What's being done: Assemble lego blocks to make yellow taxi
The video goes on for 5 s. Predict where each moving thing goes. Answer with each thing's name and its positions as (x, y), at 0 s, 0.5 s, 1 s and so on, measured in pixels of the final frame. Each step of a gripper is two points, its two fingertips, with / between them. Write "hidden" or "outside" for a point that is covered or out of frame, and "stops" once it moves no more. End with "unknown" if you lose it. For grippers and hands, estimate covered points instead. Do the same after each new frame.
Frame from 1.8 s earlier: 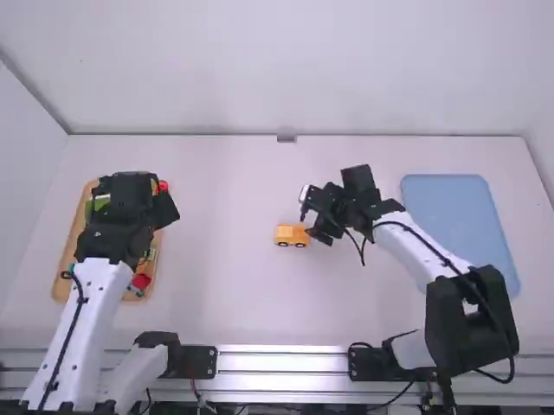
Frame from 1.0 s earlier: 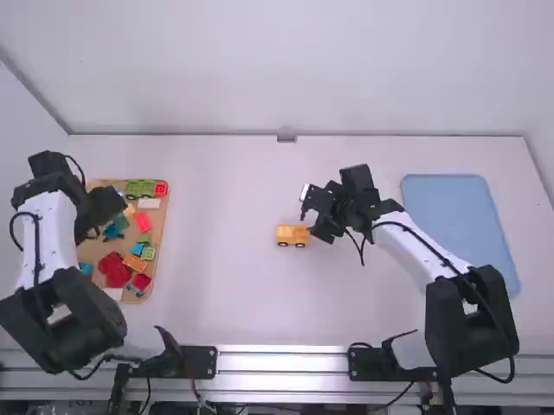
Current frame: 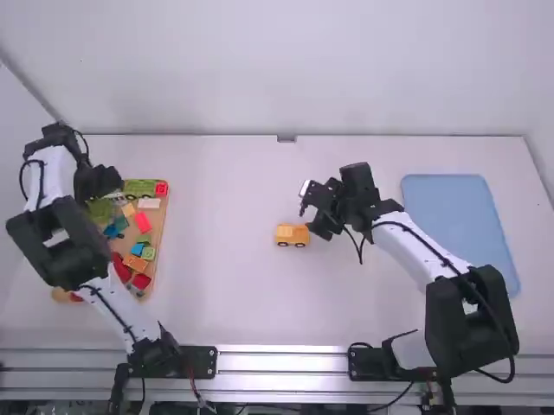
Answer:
robot's left gripper: (89, 209)/(119, 191) (106, 206)/(132, 194) (113, 212)/(135, 201) (116, 212)/(137, 202) (123, 216)/(140, 208) (122, 213)/(137, 205) (125, 214)/(136, 208) (125, 214)/(134, 210) (135, 177)/(145, 174) (245, 170)/(253, 173) (303, 200)/(309, 207)
robot's right gripper: (307, 224)/(320, 191) (307, 226)/(321, 194) (307, 227)/(321, 195) (308, 229)/(321, 197) (308, 229)/(321, 197) (308, 229)/(321, 197) (308, 230)/(322, 199) (307, 228)/(322, 198) (309, 212)/(332, 182) (350, 210)/(390, 198) (379, 225)/(425, 223)

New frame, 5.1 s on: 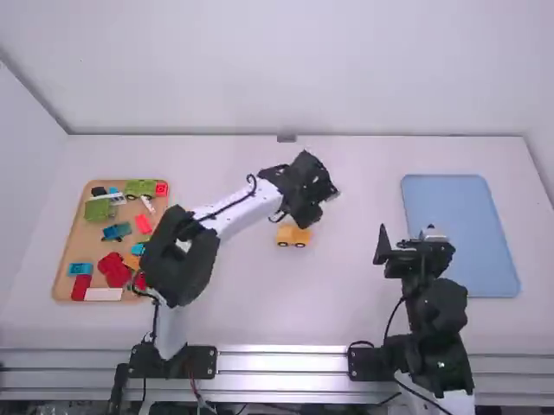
robot's left gripper: (310, 210)/(315, 217) (329, 234)/(331, 243) (324, 230)/(325, 239) (328, 229)/(330, 245) (322, 219)/(327, 250) (288, 185)/(297, 217) (253, 191)/(265, 221) (249, 194)/(261, 224) (267, 200)/(272, 233) (273, 204)/(276, 237) (273, 205)/(277, 238)
robot's right gripper: (382, 225)/(428, 225) (381, 226)/(427, 226) (380, 226)/(425, 226) (380, 226)/(425, 226) (381, 224)/(427, 224) (360, 214)/(400, 202) (340, 201)/(369, 182) (332, 225)/(352, 200) (329, 241)/(335, 209) (323, 251)/(327, 221) (330, 251)/(332, 229)

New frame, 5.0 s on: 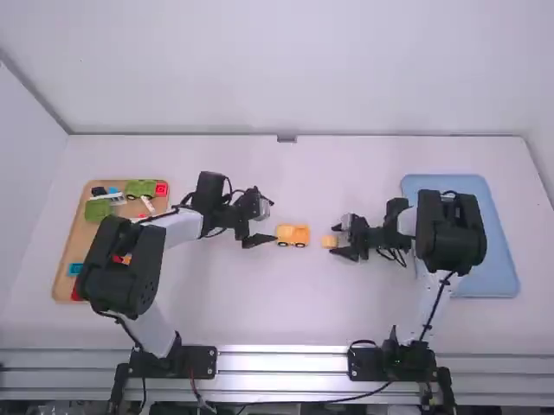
small yellow square block: (329, 241) (328, 241) (326, 236) (325, 230) (323, 225) (318, 226) (312, 227) (307, 228) (302, 231) (299, 233) (299, 234)
robot's left gripper: (273, 205)/(277, 238) (275, 207)/(277, 240) (276, 211)/(280, 242) (290, 217)/(292, 244) (292, 228)/(291, 246) (291, 224)/(292, 242) (292, 224)/(292, 242) (292, 229)/(292, 247) stops
robot's right gripper: (330, 251)/(332, 229) (326, 247)/(326, 237) (328, 240)/(328, 232) (320, 236)/(319, 227) (320, 230)/(319, 222) (314, 218)/(313, 209) (308, 231)/(308, 221) (304, 238)/(304, 229) (297, 240)/(297, 231) stops

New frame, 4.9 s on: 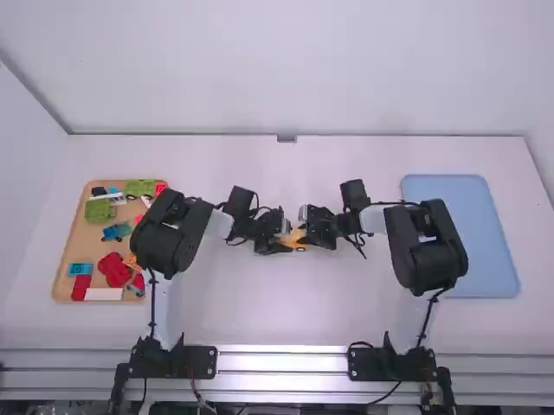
robot's left gripper: (292, 231)/(292, 249) (292, 231)/(292, 249) (292, 231)/(292, 249) (292, 231)/(292, 249) (292, 231)/(291, 249) (292, 231)/(291, 249) (292, 231)/(291, 249) (291, 227)/(292, 245) (290, 222)/(291, 252) (251, 217)/(260, 245) (207, 200)/(235, 220)
robot's right gripper: (298, 240)/(298, 231) (297, 242)/(298, 230) (296, 244)/(296, 228) (301, 230)/(301, 230) (299, 233)/(299, 233) (299, 234)/(299, 234) (300, 230)/(300, 230) (311, 225)/(325, 196) (311, 216)/(333, 192) (311, 205)/(337, 183) (315, 208)/(338, 181)

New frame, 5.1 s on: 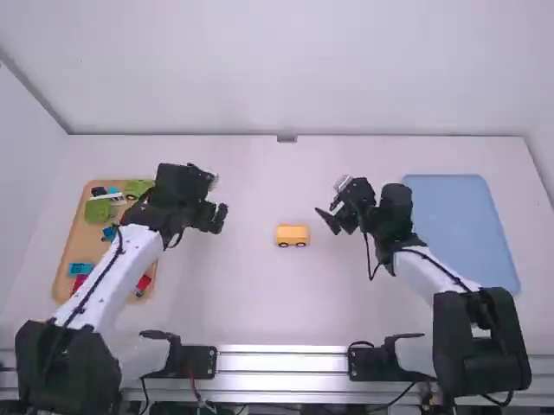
robot's left gripper: (194, 200)/(227, 213) (144, 230)/(185, 219) (94, 273)/(127, 240) (96, 270)/(116, 239) (130, 271)/(145, 253) (126, 269)/(137, 256) (127, 270)/(139, 255) (129, 271)/(141, 257) (137, 279)/(149, 265) (136, 276)/(147, 265) (137, 273)/(145, 266)
robot's right gripper: (316, 208)/(339, 181) (315, 209)/(337, 181) (313, 207)/(336, 178) (313, 206)/(336, 177) (313, 203)/(336, 174) stops

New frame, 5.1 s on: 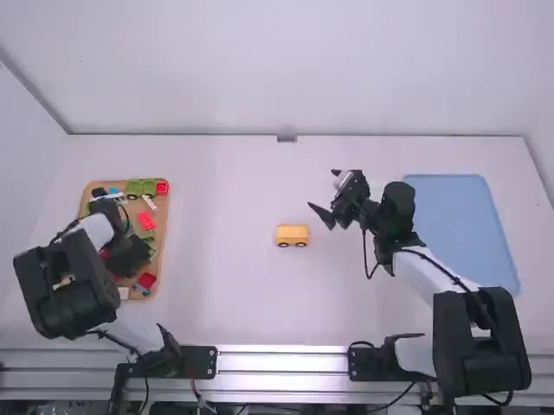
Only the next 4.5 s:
yellow-orange rectangular block: (137, 264) hidden (236, 184) (264, 181) (274, 181) (275, 181) (274, 181) (306, 168) (315, 199) hidden
robot's left gripper: (137, 274)/(145, 266) (144, 216)/(153, 211) (234, 187)/(241, 191) (267, 184)/(270, 190) (276, 184)/(279, 191) (278, 184)/(279, 191) (275, 175)/(282, 197) (243, 194)/(267, 201) (192, 177)/(229, 180) (154, 191)/(197, 190)
robot's right gripper: (309, 202)/(331, 172) (302, 189)/(323, 161) (278, 189)/(281, 160) (275, 191)/(270, 169) (272, 186)/(269, 172) (273, 182)/(271, 174) (271, 181)/(270, 173) (301, 163)/(307, 160) (311, 196)/(319, 191) (280, 199)/(286, 192)

